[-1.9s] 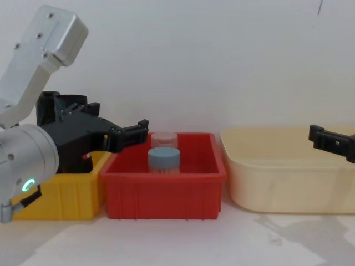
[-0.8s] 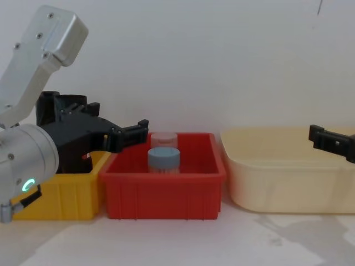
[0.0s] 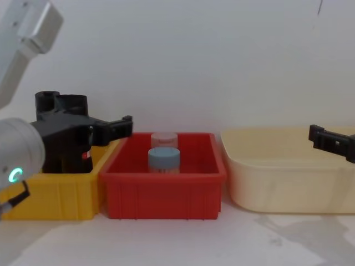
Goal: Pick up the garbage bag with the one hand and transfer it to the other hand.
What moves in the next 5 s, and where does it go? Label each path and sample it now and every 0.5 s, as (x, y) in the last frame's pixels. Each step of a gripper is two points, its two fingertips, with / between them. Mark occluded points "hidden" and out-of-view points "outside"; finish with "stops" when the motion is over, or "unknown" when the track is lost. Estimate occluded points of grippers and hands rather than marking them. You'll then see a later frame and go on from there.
black garbage bag roll: (75, 149) (75, 149) (75, 149) (75, 149) (75, 149) (75, 149) (73, 147) (72, 143) (71, 139) (100, 78) (130, 30)
left gripper: (129, 123)/(75, 114) (104, 118)/(50, 115) (97, 118)/(43, 114) (93, 123)/(41, 116) (89, 128)/(39, 119) (88, 123)/(46, 114) (86, 119)/(53, 112) (85, 114)/(53, 108) (84, 110)/(52, 103) outside outside
right gripper: (312, 133)/(354, 125) (312, 133)/(354, 125) (312, 133)/(354, 125) (312, 133)/(354, 125) (312, 133)/(354, 125) (312, 133)/(354, 125) (312, 133)/(354, 125) (312, 133)/(354, 125) (312, 133)/(354, 125) (300, 120)/(346, 113) (286, 106)/(333, 99)

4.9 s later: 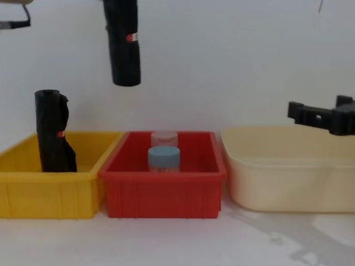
black garbage bag roll: (123, 30) (162, 31) (192, 33) (203, 36) (206, 37) (206, 37) (207, 37) (207, 37) (208, 36) (210, 36) (212, 36)
right gripper: (291, 110)/(339, 103) (265, 93)/(308, 85) (244, 80)/(284, 72) (229, 71)/(269, 63) (218, 62)/(258, 51) (209, 59)/(248, 48) (198, 63)/(235, 54) (186, 67)/(223, 61) (184, 67)/(216, 64) (188, 66)/(213, 63) (193, 65)/(210, 63)

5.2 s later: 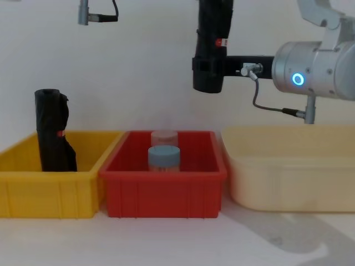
black garbage bag roll: (213, 36) (256, 42) (287, 68) (303, 147) (317, 158) (332, 170) (338, 175) stops
left gripper: outside outside outside (148, 5)/(123, 0) (128, 17)/(103, 8) (108, 28)/(84, 16) (99, 34)/(75, 20) stops
right gripper: (194, 65)/(209, 63) (234, 70)/(248, 69) (267, 100)/(280, 97) (282, 117)/(311, 114) (267, 82)/(301, 76) (252, 48)/(292, 38) (217, 38)/(259, 27) (163, 83)/(202, 73) (136, 111)/(171, 101) (126, 128)/(158, 117) (135, 142)/(161, 131)

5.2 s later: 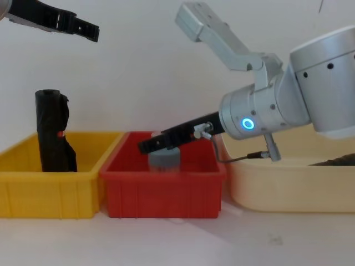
toothpick jar with blue lid: (164, 175) (165, 174) (166, 174) (166, 174) (168, 172) (169, 158) (199, 99) (266, 73) (267, 162) (258, 168) (259, 168)
right gripper: (140, 148)/(164, 137) (150, 158)/(173, 147) (155, 167)/(176, 155) (151, 167)/(169, 157) (150, 161)/(164, 154) (153, 145)/(165, 139) (185, 81)/(197, 77) (254, 54)/(267, 52) (265, 73)/(297, 72) (242, 78)/(282, 71) (225, 78)/(266, 66)

